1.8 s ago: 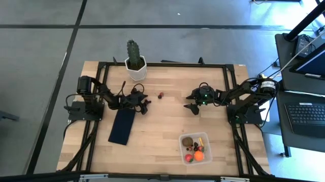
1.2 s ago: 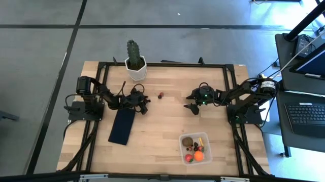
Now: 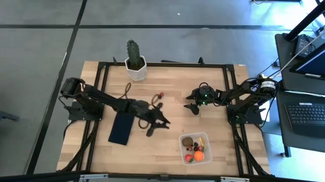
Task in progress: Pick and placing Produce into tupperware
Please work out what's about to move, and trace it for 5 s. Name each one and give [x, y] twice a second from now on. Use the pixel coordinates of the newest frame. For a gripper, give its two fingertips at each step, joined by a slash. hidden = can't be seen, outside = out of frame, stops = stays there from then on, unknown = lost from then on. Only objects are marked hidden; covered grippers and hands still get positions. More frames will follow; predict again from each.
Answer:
dark red berry: [167, 125] [183, 138] [192, 147] [188, 146] [185, 146] stops
robot's left gripper: [170, 123]/[169, 127] [189, 141]/[188, 145] [195, 146]/[194, 149] [195, 145]/[193, 150] [197, 138]/[194, 143] [184, 107]/[182, 113] [165, 91]/[166, 97] [161, 89]/[162, 97] [158, 86]/[162, 95] [159, 89]/[162, 97] [160, 92]/[163, 100]

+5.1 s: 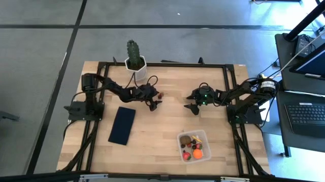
dark purple grape: [159, 97] [159, 97] [159, 97] [159, 97] [159, 97] [159, 97] [159, 97] [159, 97] [155, 101] [157, 105] [159, 108]
light red berry: [161, 94] [161, 94] [161, 94] [161, 94] [161, 95] [162, 95] [162, 95] [161, 97] [157, 101] [159, 104] hidden
robot's left gripper: [160, 93]/[163, 101] [162, 93]/[165, 101] [161, 95]/[163, 101] [161, 95]/[163, 102] [160, 96]/[162, 102] [160, 97]/[162, 102] [160, 98]/[161, 101] [160, 98]/[161, 101] [156, 100]/[157, 103] [157, 102]/[158, 105] [159, 107]/[159, 109]

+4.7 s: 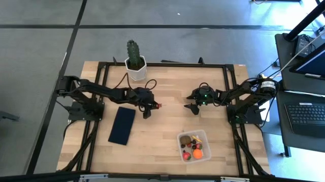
dark purple grape: [157, 106] [159, 110] [161, 113] [171, 124] [189, 144] [191, 147] [188, 150] stops
robot's left gripper: [159, 104]/[159, 107] [160, 108]/[160, 111] [160, 109]/[160, 112] [172, 122]/[171, 124] [192, 141]/[190, 144] [196, 145]/[194, 149] [196, 140]/[194, 143] [175, 105]/[175, 108] [158, 101]/[158, 106] [155, 102]/[155, 111] [163, 105]/[162, 114]

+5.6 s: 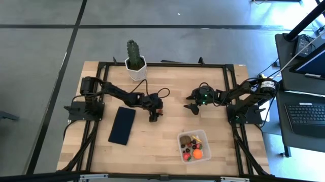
light red berry: [160, 111] [160, 111] [160, 110] [160, 110] [170, 119] [182, 129] [194, 140] [193, 144] stops
robot's left gripper: [163, 106]/[163, 114] [160, 107]/[161, 113] [160, 108]/[160, 112] [160, 109]/[161, 111] [169, 115]/[169, 117] [184, 127]/[183, 130] [197, 139]/[196, 143] [194, 140]/[193, 145] [189, 135]/[187, 141] [169, 89]/[168, 96] [138, 83]/[140, 89]
robot's right gripper: [184, 106]/[186, 99] [184, 106]/[186, 99] [184, 106]/[186, 99] [184, 106]/[186, 99] [184, 106]/[186, 99] [184, 106]/[186, 99] [184, 106]/[186, 99] [184, 107]/[187, 100] [184, 107]/[187, 99] [182, 104]/[182, 96] [194, 95]/[194, 86]

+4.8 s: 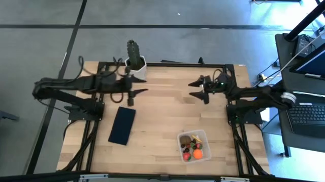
robot's left gripper: [147, 82]/[147, 88] [132, 86]/[133, 91] [129, 88]/[130, 93] stops
robot's right gripper: [188, 94]/[187, 86] [197, 93]/[197, 85] [200, 93]/[201, 83] [204, 90]/[207, 81] [206, 89]/[209, 81] [206, 87]/[211, 78] stops

